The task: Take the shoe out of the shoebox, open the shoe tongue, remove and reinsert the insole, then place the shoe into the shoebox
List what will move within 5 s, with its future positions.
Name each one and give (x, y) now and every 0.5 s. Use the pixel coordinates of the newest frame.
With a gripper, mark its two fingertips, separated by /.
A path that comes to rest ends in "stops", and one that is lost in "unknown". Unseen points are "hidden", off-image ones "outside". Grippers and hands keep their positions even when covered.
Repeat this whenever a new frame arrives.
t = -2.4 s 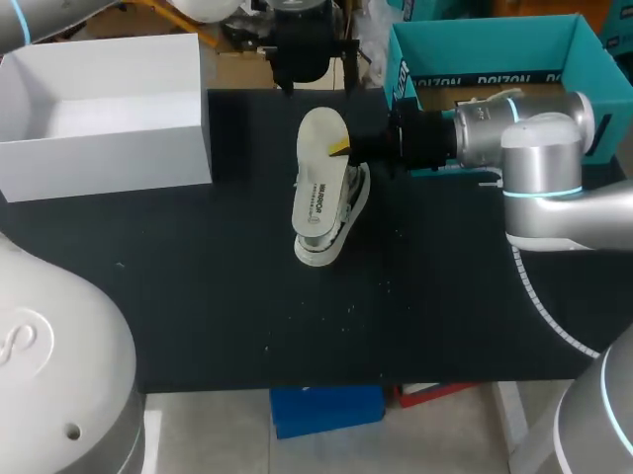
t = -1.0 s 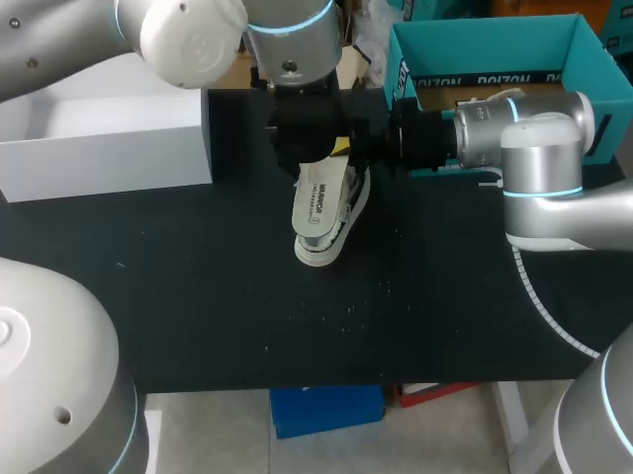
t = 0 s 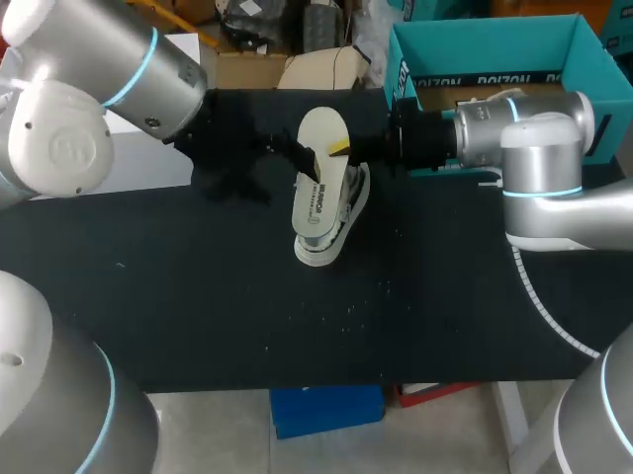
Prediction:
white insole: (320, 172) (320, 172) (320, 172) (320, 172) (320, 172) (320, 172) (322, 171) (311, 185) (296, 204) (292, 226) (289, 247)
robot's left gripper: (319, 180)/(276, 199) (306, 176)/(282, 208) (282, 168)/(286, 202) (284, 165)/(293, 194) (306, 166)/(309, 186) (321, 160)/(321, 170) (327, 168)/(327, 170) (314, 185)/(313, 187) (298, 204)/(297, 206) (298, 227)/(297, 229) (296, 245)/(293, 247)
robot's right gripper: (327, 152)/(327, 154) (327, 152)/(327, 154) (327, 152)/(327, 154) (327, 152)/(327, 154) (327, 152)/(327, 154) (327, 152)/(327, 154) (328, 152)/(329, 153) (339, 147)/(350, 169) (354, 148)/(377, 175) (360, 167)/(390, 184) (371, 194)/(409, 198)

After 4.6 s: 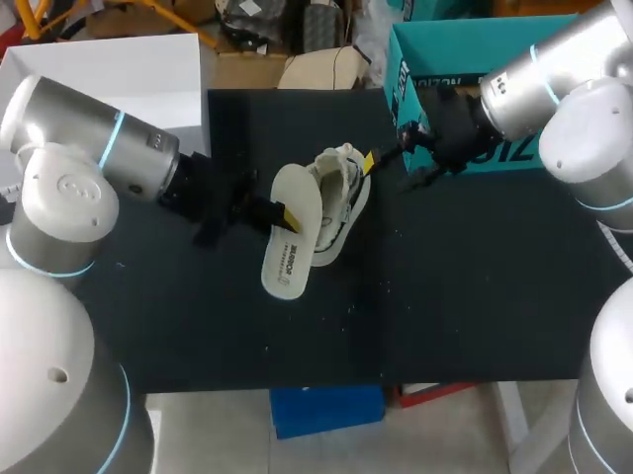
white insole: (292, 230) (289, 251) (289, 240) (291, 230) (296, 225) (301, 224) (307, 223) (313, 218) (318, 215) stops
robot's left gripper: (298, 229)/(296, 231) (295, 251)/(293, 253) (290, 256)/(288, 258) (298, 231)/(295, 232) (298, 228)/(295, 230) (293, 240)/(291, 242) (308, 231)/(305, 233) (316, 219)/(313, 220) (326, 215)/(324, 217) (330, 206)/(314, 214) (319, 235)/(303, 239)
robot's right gripper: (364, 173)/(397, 187) (373, 195)/(410, 199) stops

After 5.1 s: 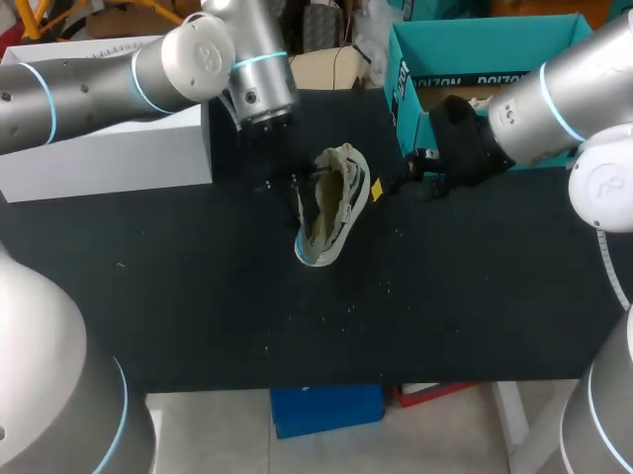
robot's left gripper: (315, 237)/(305, 239) (314, 236)/(311, 236) (318, 223)/(315, 224) (321, 233)/(318, 235) (317, 246)/(315, 247) (315, 240)/(313, 242) (320, 231)/(307, 239) (317, 219)/(284, 234) (311, 216)/(285, 230) (317, 215)/(294, 229) (320, 213)/(303, 224)

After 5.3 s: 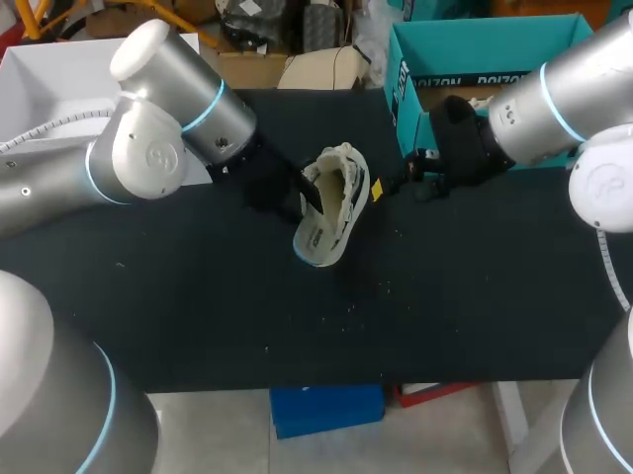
white insole: (320, 219) (322, 217) (316, 220) (313, 219) (319, 209) (323, 204) (323, 207) (323, 209) (325, 207) (328, 200) (332, 201)
robot's left gripper: (323, 213)/(310, 222) (319, 219)/(318, 220) (313, 224)/(311, 225) (307, 222)/(306, 224) (317, 212)/(316, 214) (325, 204)/(324, 205) (331, 203)/(316, 216) (316, 224)/(305, 232) (313, 220)/(310, 222) (321, 212)/(319, 214) (330, 220)/(327, 221)

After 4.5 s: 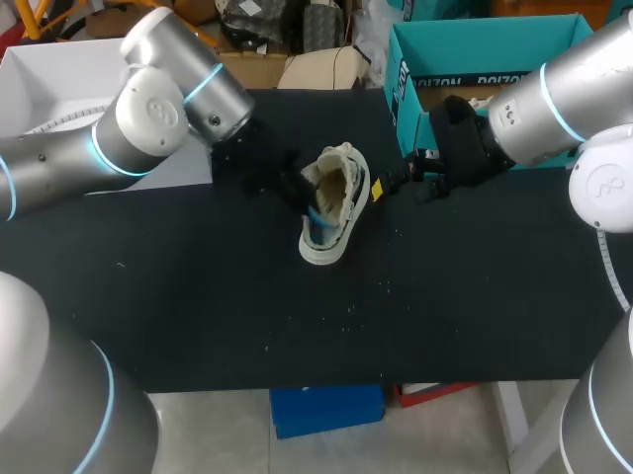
robot's left gripper: (321, 212)/(319, 214) (330, 220)/(327, 221) (330, 232)/(327, 233) (339, 229)/(314, 234) (321, 212)/(320, 212) (322, 234)/(322, 234) (325, 214)/(325, 214) (297, 150)/(297, 150) (322, 137)/(322, 137) (337, 167)/(337, 167) (328, 196)/(328, 196)

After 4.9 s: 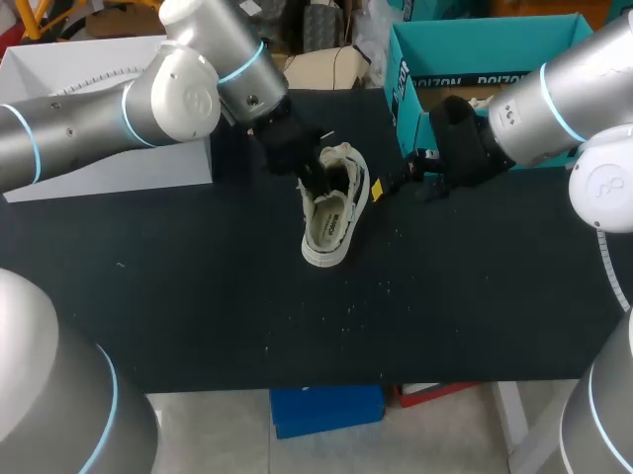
robot's left gripper: (329, 194)/(329, 194) (314, 183)/(307, 186) (315, 169)/(273, 185) (318, 169)/(271, 186) (318, 169)/(271, 186) (317, 160)/(275, 182) (268, 156)/(240, 182) (255, 147)/(250, 176) (206, 144)/(200, 175) (196, 150)/(188, 185) (196, 150)/(189, 185)
robot's right gripper: (375, 195)/(412, 199) (375, 195)/(412, 199) (375, 195)/(412, 199) (375, 195)/(412, 199) (375, 195)/(412, 199) (375, 195)/(412, 199) (375, 195)/(412, 199) (375, 195)/(412, 199) (375, 195)/(412, 199) (375, 198)/(412, 200) (339, 192)/(386, 192)

